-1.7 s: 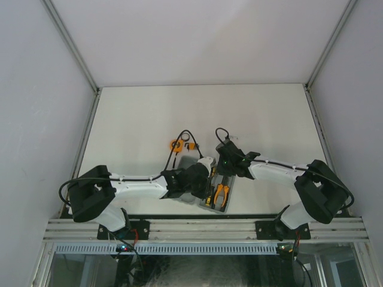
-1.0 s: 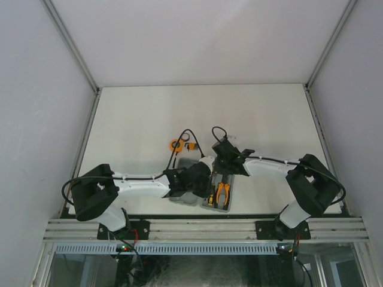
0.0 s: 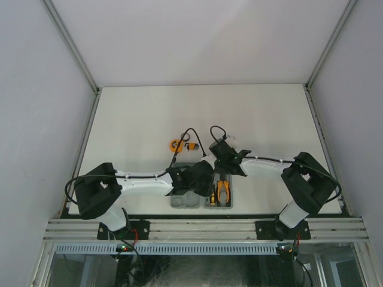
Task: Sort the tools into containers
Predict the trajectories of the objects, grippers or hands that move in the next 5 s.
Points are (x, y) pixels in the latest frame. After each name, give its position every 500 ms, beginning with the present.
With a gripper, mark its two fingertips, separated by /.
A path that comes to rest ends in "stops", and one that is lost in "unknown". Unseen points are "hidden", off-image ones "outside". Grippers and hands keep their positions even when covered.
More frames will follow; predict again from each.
grey plastic tool case: (202, 185) (202, 188) (205, 186) (208, 181) (207, 180) (208, 178) (206, 174) (206, 175) stops
orange-handled pliers: (223, 188) (223, 193) (221, 196) (218, 197) (217, 196) (218, 194) (219, 187) stops
black and yellow screwdriver: (212, 192) (212, 195) (211, 195) (209, 192) (207, 190) (208, 189) (209, 185) stops
robot's left gripper: (213, 193)/(213, 193) (211, 193)/(211, 193) (205, 192)/(205, 192) (199, 189)/(199, 189) (200, 183)/(203, 184) (201, 185)/(205, 187) (201, 185)/(205, 187) (204, 178)/(211, 181) (208, 178)/(214, 182) (207, 181)/(212, 184) (208, 185)/(211, 187)
robot's right gripper: (214, 173)/(214, 173) (211, 173)/(211, 173) (224, 177)/(224, 177) (229, 174)/(232, 175) (229, 174)/(232, 175) (231, 176)/(232, 176) (227, 168)/(229, 168) (228, 157)/(230, 158) (238, 172)/(241, 173) (234, 176)/(238, 177) (233, 172)/(235, 173)

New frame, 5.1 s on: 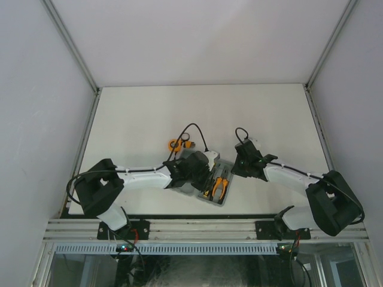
robot's right gripper: (233, 171)/(235, 172) (235, 167)/(238, 168) (224, 162)/(227, 163) (217, 163)/(219, 164) (217, 165)/(218, 165) (217, 165)/(218, 166) (218, 167)/(218, 167) (217, 166)/(217, 167) (214, 163)/(214, 163) (225, 167)/(228, 168) (224, 168)/(225, 168)

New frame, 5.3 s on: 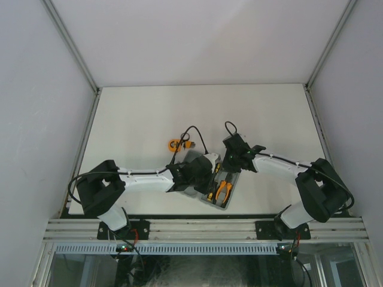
orange-handled pliers: (224, 188) (224, 188) (224, 188) (223, 184) (222, 180) (225, 180) (229, 188) (229, 191) (225, 192) (221, 193) (220, 194)
robot's left gripper: (212, 190)/(213, 190) (212, 190)/(213, 190) (212, 190)/(213, 190) (213, 188)/(214, 189) (212, 185)/(213, 186) (213, 186)/(214, 186) (217, 193)/(218, 193) (215, 192)/(217, 193) (200, 183)/(208, 187) (180, 199)/(186, 201) (181, 196)/(187, 197)
robot's right gripper: (223, 169)/(223, 169) (222, 169)/(222, 169) (221, 170)/(222, 170) (220, 170)/(220, 170) (214, 166)/(215, 166) (216, 163)/(216, 163) (230, 168)/(231, 168) (237, 164)/(239, 165) (240, 164)/(245, 166) (235, 168)/(239, 168) (232, 170)/(236, 170)

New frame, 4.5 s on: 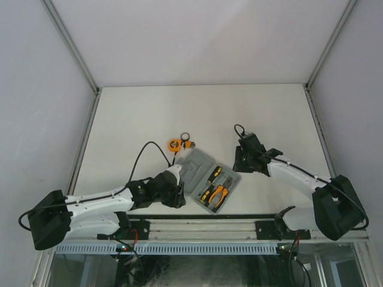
grey plastic tool case: (208, 181) (211, 180) (214, 179) (217, 177) (219, 174) stops
black and yellow screwdriver: (211, 190) (211, 189) (212, 189) (213, 187) (214, 183) stops
black and yellow screwdriver: (212, 178) (216, 178) (219, 179) (223, 179) stops
robot's left gripper: (179, 200)/(185, 202) (181, 195)/(187, 196) (184, 189)/(189, 190) (189, 180)/(194, 182) (191, 167)/(198, 169) (202, 168)/(208, 172) (202, 176)/(207, 181) (204, 177)/(207, 181) (202, 179)/(206, 183) (199, 188)/(203, 191) (202, 207)/(206, 210)
robot's right gripper: (234, 168)/(239, 169) (232, 170)/(236, 170) (235, 178)/(239, 178) (240, 186)/(244, 186) (241, 188)/(246, 189) (237, 179)/(241, 180) (231, 178)/(235, 178) (228, 179)/(232, 179) (229, 173)/(233, 174) (235, 158)/(239, 159) (229, 154)/(232, 154)

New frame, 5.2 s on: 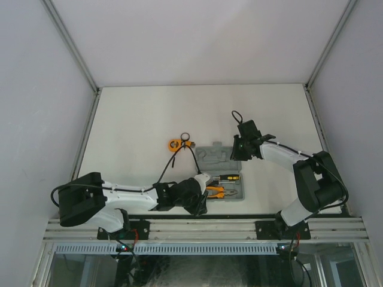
orange-handled pliers: (219, 193) (218, 190) (209, 184) (204, 178) stops
black and yellow screwdriver: (214, 182) (215, 179) (212, 175) (212, 171) stops
robot's left gripper: (203, 209)/(206, 211) (200, 199)/(204, 201) (191, 188)/(195, 189) (190, 177)/(194, 178) (194, 156)/(199, 157) (202, 161)/(207, 161) (206, 160)/(211, 160) (208, 161)/(212, 162) (209, 162)/(212, 162) stops
robot's right gripper: (232, 158)/(234, 158) (233, 167)/(234, 167) (233, 176)/(234, 176) (233, 184)/(234, 184) (236, 172)/(238, 172) (230, 175)/(232, 175) (227, 176)/(229, 176) (222, 180)/(223, 180) (219, 185)/(220, 185) stops

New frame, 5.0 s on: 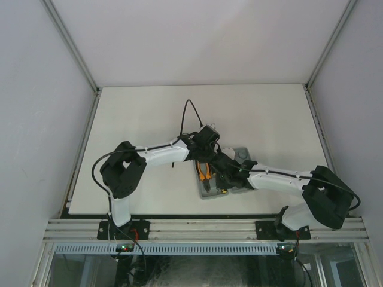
grey plastic tool case: (225, 173) (226, 173) (227, 173) (226, 173) (225, 176) (228, 181) stops
orange-handled pliers: (205, 176) (205, 175) (205, 173) (204, 172) (204, 175) (207, 184) stops
black and yellow screwdriver: (214, 171) (214, 171) (215, 170) (215, 170) (214, 172) (217, 178) stops
black and yellow screwdriver: (221, 180) (221, 180) (221, 179) (221, 179) (220, 182) (224, 188) stops
robot's left gripper: (212, 161)/(212, 161) (213, 161)/(213, 161) (215, 160)/(215, 160) (216, 160)/(216, 160) (214, 162)/(214, 162) (214, 170)/(214, 170) stops
robot's right gripper: (218, 185)/(218, 185) (218, 186)/(218, 186) (218, 186)/(218, 186) (217, 186)/(217, 186) (215, 188)/(215, 188) (222, 194)/(222, 194) (224, 193)/(225, 193) (222, 194)/(222, 194) (222, 195)/(222, 195) stops

